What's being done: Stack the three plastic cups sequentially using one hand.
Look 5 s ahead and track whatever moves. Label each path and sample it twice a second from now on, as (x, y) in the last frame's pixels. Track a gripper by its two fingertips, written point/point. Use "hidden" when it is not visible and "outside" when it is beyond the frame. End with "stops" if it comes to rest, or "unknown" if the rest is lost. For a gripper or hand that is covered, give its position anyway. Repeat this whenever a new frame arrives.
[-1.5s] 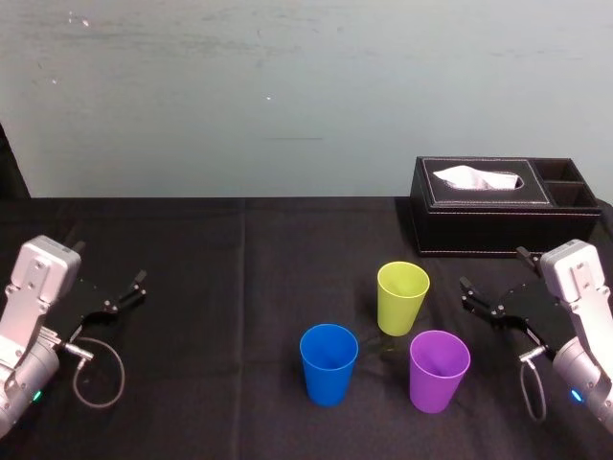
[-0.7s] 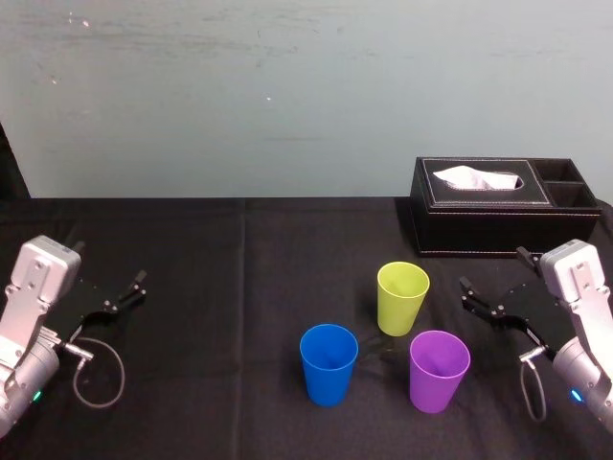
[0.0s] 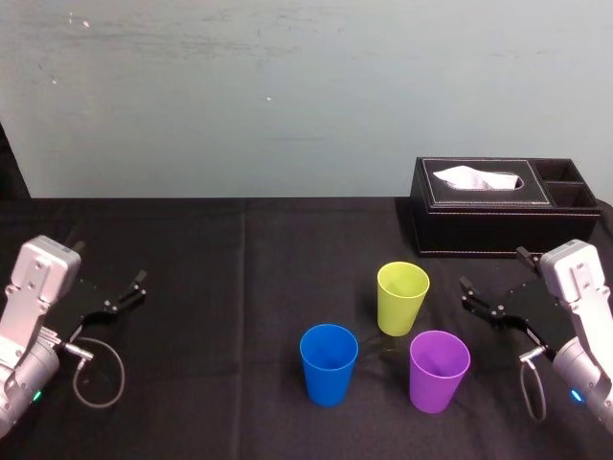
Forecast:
robot's right gripper: (464, 277)/(517, 251) (465, 272)/(519, 245) (475, 294)/(531, 267) (494, 363)/(550, 335) (469, 402)/(520, 375) (432, 403)/(481, 374) (419, 393)/(468, 365) (410, 385)/(459, 359) (404, 380)/(452, 355) (403, 378)/(451, 354) (407, 376)/(445, 356)

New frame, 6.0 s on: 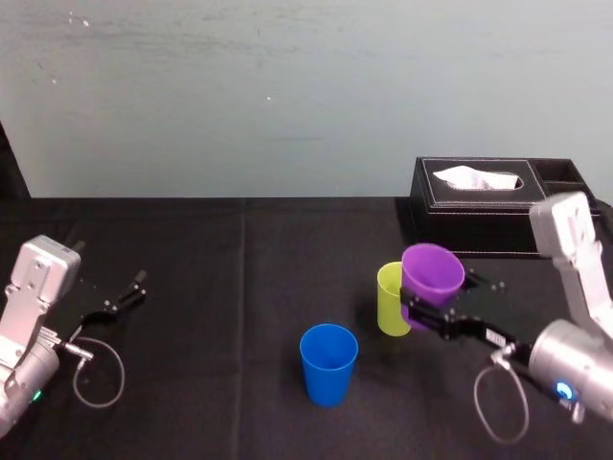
purple plastic cup: (429, 285) (423, 262) (418, 243) (414, 245) (410, 251) (409, 256) (406, 269) (403, 283) (401, 291) stops
robot's right gripper: (404, 291)/(440, 273) (401, 251)/(435, 237) (395, 245)/(429, 232) (391, 246)/(424, 234) (388, 255)/(420, 242) (386, 255)/(423, 241) (383, 256)/(427, 239) (383, 249)/(429, 227) (373, 316)/(419, 289) (361, 391)/(404, 357) (337, 407)/(379, 371)

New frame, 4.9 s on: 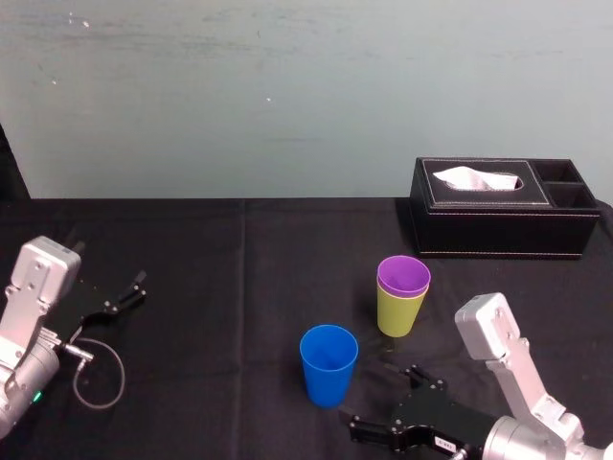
blue plastic cup: (329, 363) (329, 363) (329, 363) (328, 362) (328, 362) (329, 361) (330, 359) (330, 357) (349, 316) (368, 274) (397, 245)
robot's right gripper: (341, 407)/(383, 371) (326, 403)/(369, 366) (314, 395)/(356, 359) (305, 386)/(348, 351) (308, 381)/(352, 348) (304, 372)/(349, 340) (303, 372)/(347, 340) (308, 367)/(341, 344) (313, 350)/(345, 326) (341, 286)/(374, 264) (377, 246)/(411, 227)

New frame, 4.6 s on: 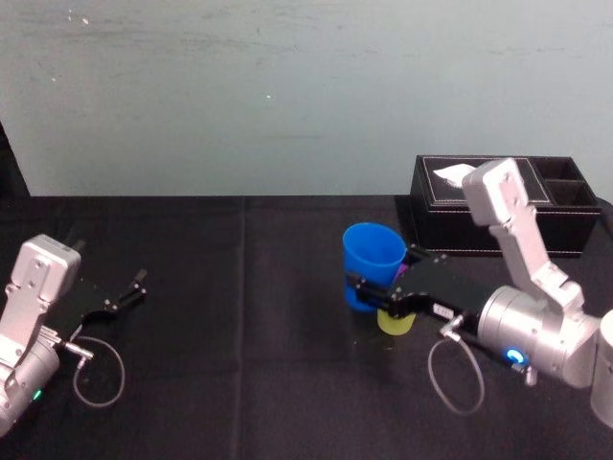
blue plastic cup: (372, 265) (403, 240) (417, 240) (415, 245) (410, 252) (406, 267) (403, 279) (402, 285) stops
robot's right gripper: (348, 275)/(381, 253) (383, 245)/(417, 227) (395, 244)/(428, 228) (395, 251)/(428, 235) (388, 258)/(421, 242) (388, 258)/(423, 241) (384, 261)/(429, 239) (404, 226)/(454, 207) (475, 244)/(534, 238) (497, 274)/(557, 272) (494, 287)/(554, 286)

